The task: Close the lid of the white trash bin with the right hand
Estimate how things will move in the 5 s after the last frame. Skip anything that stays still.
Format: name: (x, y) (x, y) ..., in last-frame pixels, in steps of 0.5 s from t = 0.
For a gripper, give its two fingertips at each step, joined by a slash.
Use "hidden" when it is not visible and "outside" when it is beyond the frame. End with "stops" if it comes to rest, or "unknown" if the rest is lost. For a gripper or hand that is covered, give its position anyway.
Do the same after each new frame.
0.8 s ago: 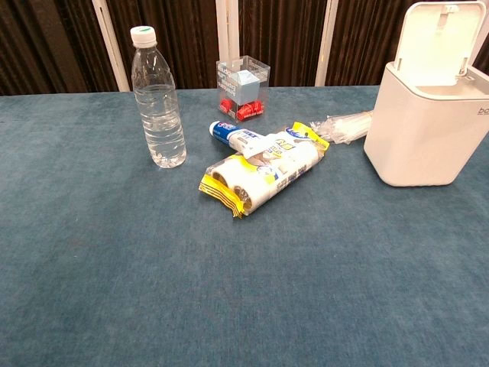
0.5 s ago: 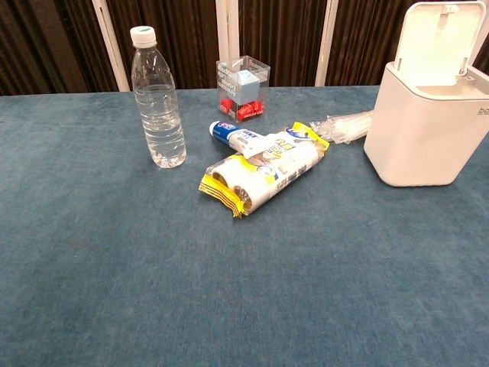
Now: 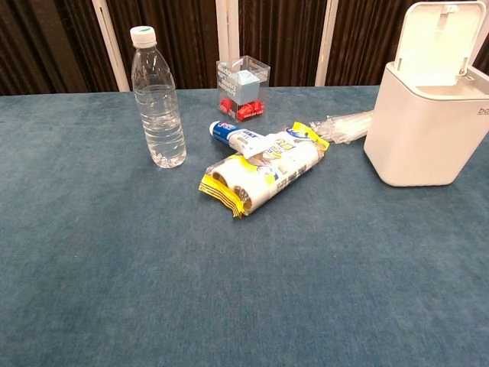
white trash bin lid: (439, 43) (439, 43) (439, 43) (439, 43) (440, 42) (446, 46) (452, 55) (439, 67) (440, 73) (439, 79) (439, 81)
right gripper: outside outside outside (455, 10)/(473, 7) (455, 19)/(474, 18) (459, 26)/(482, 28) (465, 34)/(487, 34) (461, 60)/(487, 58) (457, 73)/(487, 71) (453, 86)/(487, 85) (451, 77)/(487, 77)

